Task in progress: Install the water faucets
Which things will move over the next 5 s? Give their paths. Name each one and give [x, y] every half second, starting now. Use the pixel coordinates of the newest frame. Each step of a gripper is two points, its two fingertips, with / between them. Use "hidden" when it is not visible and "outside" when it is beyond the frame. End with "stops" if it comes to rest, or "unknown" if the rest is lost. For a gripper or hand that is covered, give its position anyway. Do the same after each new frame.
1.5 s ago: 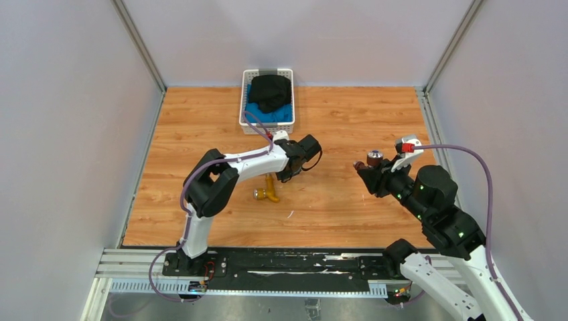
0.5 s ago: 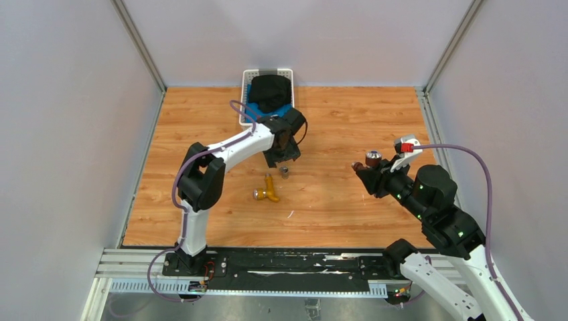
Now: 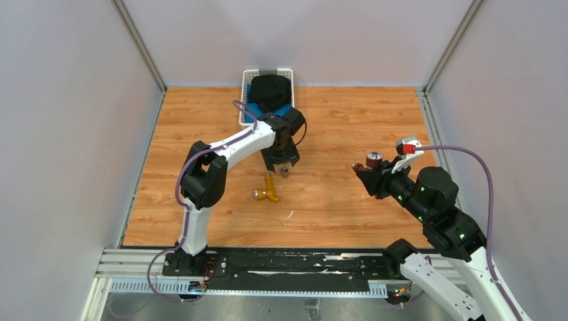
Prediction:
brown faucet with chrome knob: [370, 165] [370, 165] [370, 165] [367, 165] [350, 163] [352, 169] [338, 191] [312, 220] [302, 221] [298, 226] [295, 229]
silver metal pipe fitting: [285, 172] [285, 172] [285, 172] [286, 167] [290, 139] [289, 166] [289, 179] [284, 188] [282, 190] [281, 196] [281, 201]
robot's left gripper: [275, 170]/[291, 164] [278, 175]/[288, 172] [280, 175]/[288, 173] [281, 175]/[287, 173] [288, 146]/[294, 147] [287, 165]/[288, 167] [286, 179]/[287, 179] [281, 191]/[281, 190] [280, 194]/[280, 193] [278, 198]/[278, 198] [279, 203]/[279, 202]
robot's right gripper: [358, 171]/[364, 168] [358, 171]/[364, 169] [358, 171]/[364, 169] [358, 172]/[364, 170] [338, 170]/[343, 166] [341, 168]/[346, 161] [333, 185]/[337, 177] [311, 210]/[313, 204] [301, 209]/[302, 206] [296, 213]/[297, 212] [293, 217]/[294, 216]

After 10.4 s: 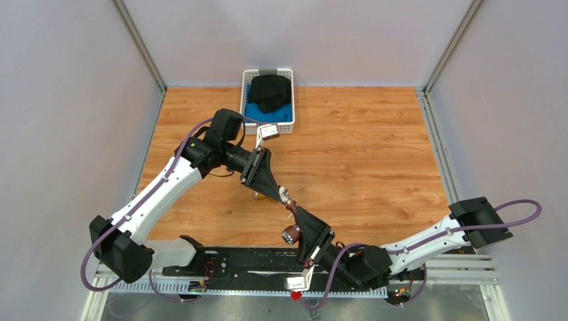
brown faucet with chrome knob: [293, 223] [294, 223] [295, 223] [298, 221] [300, 215] [302, 210] [305, 208] [306, 206] [307, 201] [309, 196] [310, 190]
silver metal pipe fitting: [283, 195] [284, 195] [284, 196] [284, 195] [283, 192] [283, 192] [284, 192] [284, 192] [283, 190] [283, 188] [282, 184]
robot's right gripper: [293, 210]/[295, 209] [293, 212]/[295, 210] [294, 212]/[296, 209] [294, 212]/[298, 207] [294, 207]/[298, 200] [296, 201]/[300, 194] [296, 209]/[299, 201] [295, 205]/[299, 197] [295, 204]/[299, 197] [294, 200]/[298, 194] [293, 198]/[296, 192]

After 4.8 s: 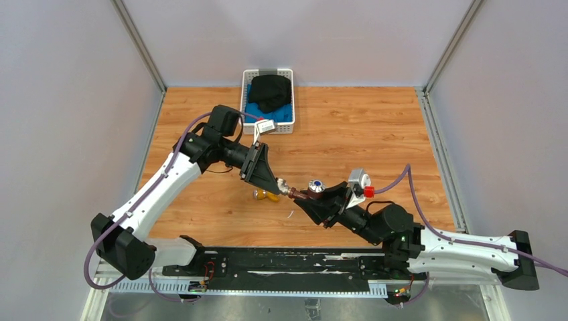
brown faucet with chrome knob: [310, 192] [312, 185] [315, 176] [313, 174] [309, 168] [304, 161] [301, 157] [302, 156] [310, 159] stops
silver metal pipe fitting: [282, 186] [282, 178] [282, 170] [279, 171] [274, 170] [270, 166] [268, 165] [270, 165] [276, 166] stops
robot's left gripper: [280, 192]/[280, 192] [280, 187]/[279, 189] [284, 171]/[283, 174] [281, 175]/[280, 180] [278, 172]/[279, 179] [274, 166]/[276, 174] [272, 165]/[275, 173] [272, 165]/[275, 174] [279, 167]/[281, 176] [285, 170]/[287, 181] [281, 160]/[284, 172]
robot's right gripper: [294, 199]/[297, 193] [293, 193]/[296, 188] [296, 180]/[298, 176] [296, 179]/[297, 176] [293, 174]/[294, 172] [289, 167]/[289, 167] [288, 164]/[287, 164] [289, 162]/[288, 164] [298, 168]/[297, 166] [298, 164]/[298, 162] [298, 163]/[298, 161]

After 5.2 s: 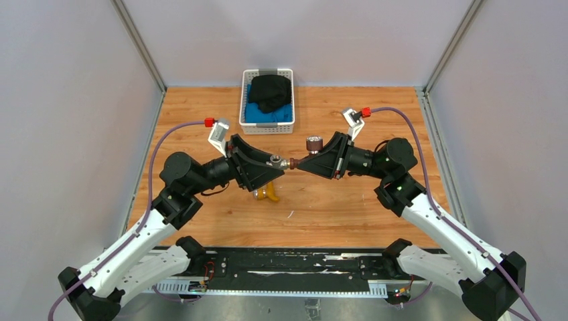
brown faucet with chrome knob: [311, 156] [314, 156] [337, 176] [342, 188] [342, 198] [320, 201] [322, 199] [323, 196] [320, 195] [319, 195] [319, 200]
silver metal pipe fitting: [278, 162] [279, 160] [286, 166] [294, 178] stops
robot's left gripper: [281, 159]/[284, 169] [283, 159]/[284, 162] [290, 167]/[290, 167] [297, 182]/[296, 178] stops
robot's right gripper: [298, 163]/[298, 161] [298, 163]/[298, 160] [322, 182]/[323, 173] [328, 186]/[330, 176] [328, 193]/[329, 184] [305, 196]/[306, 189] [312, 193]/[314, 185] [311, 191]/[312, 183] [308, 191]/[309, 184] [307, 189]/[309, 182] [307, 194]/[308, 186]

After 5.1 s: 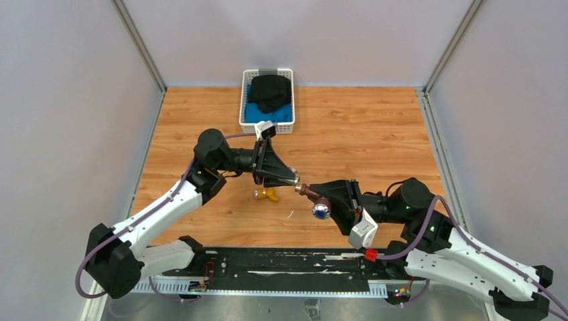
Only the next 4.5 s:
brown faucet with chrome knob: [319, 200] [319, 200] [319, 198] [318, 196] [316, 195] [310, 198] [307, 198] [305, 196] [299, 188] [297, 184]
silver metal pipe fitting: [294, 177] [294, 176] [293, 176] [293, 176] [291, 176] [287, 179] [287, 177] [284, 179] [281, 172] [281, 169]
robot's left gripper: [296, 181]/[295, 176] [296, 180]/[295, 175] [295, 180]/[295, 175] [295, 181]/[295, 176] [294, 180]/[293, 175] [291, 183]/[291, 178] [291, 181]/[290, 176] [290, 181]/[290, 175] [289, 171]/[289, 165] [289, 170]/[289, 164]
robot's right gripper: [307, 195]/[308, 187] [309, 195]/[310, 188] [308, 191]/[309, 184] [308, 190]/[309, 182] [305, 189]/[307, 182] [301, 192]/[301, 186] [299, 190]/[300, 183] [295, 193]/[297, 185] [290, 184]/[294, 177] [291, 182]/[295, 174]

